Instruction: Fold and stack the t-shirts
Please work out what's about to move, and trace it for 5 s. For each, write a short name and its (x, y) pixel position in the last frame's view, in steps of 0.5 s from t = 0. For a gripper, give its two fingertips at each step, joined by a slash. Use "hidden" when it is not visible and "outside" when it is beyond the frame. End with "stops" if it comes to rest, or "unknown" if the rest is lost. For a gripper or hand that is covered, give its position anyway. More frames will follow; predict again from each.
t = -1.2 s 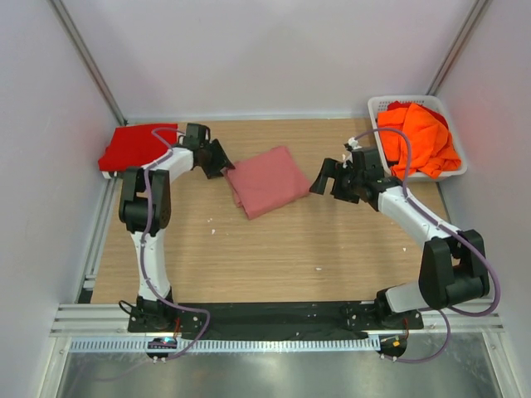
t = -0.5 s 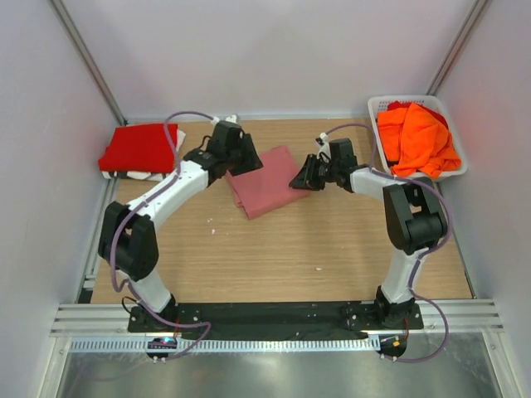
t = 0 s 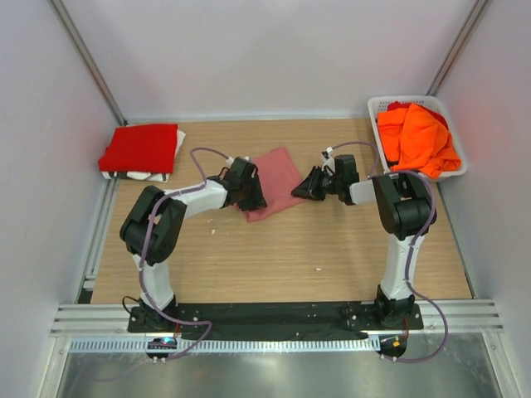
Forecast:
folded pink t-shirt: (267, 183) (271, 190) (272, 193) (272, 193) (261, 187) (242, 176) (209, 167) (180, 156) (166, 147) (158, 140) (148, 132)
robot's left gripper: (259, 208)/(266, 205) (243, 213)/(254, 211) (212, 185)/(233, 176) (226, 187)/(241, 179) (239, 183)/(239, 183) (223, 153)/(223, 153) (191, 133)/(191, 133) (166, 125)/(166, 125) (155, 111)/(155, 111) (148, 103)/(148, 103) (130, 96)/(130, 96)
robot's right gripper: (293, 194)/(295, 195) (288, 198)/(300, 203) (302, 202)/(320, 206) (310, 221)/(330, 224) (311, 224)/(331, 226) (312, 227)/(332, 228) (313, 232)/(332, 231) (311, 236)/(329, 233) (308, 240)/(326, 236) stops

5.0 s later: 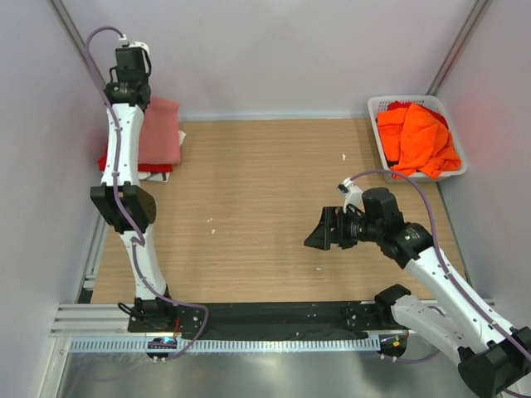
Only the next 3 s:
folded pink t-shirt: (148, 132) (145, 133) (144, 137) (140, 143) stops
robot's left gripper: (132, 96)/(132, 96) (130, 98)/(130, 98) (129, 101)/(130, 101) (109, 109)/(131, 108) (122, 83)/(152, 79) (177, 135)/(208, 132) (191, 154)/(220, 150)
robot's right gripper: (305, 242)/(323, 239) (305, 243)/(323, 240) (304, 244)/(323, 243) (304, 241)/(325, 242) (303, 234)/(324, 236) (306, 224)/(328, 226) (317, 202)/(341, 206)

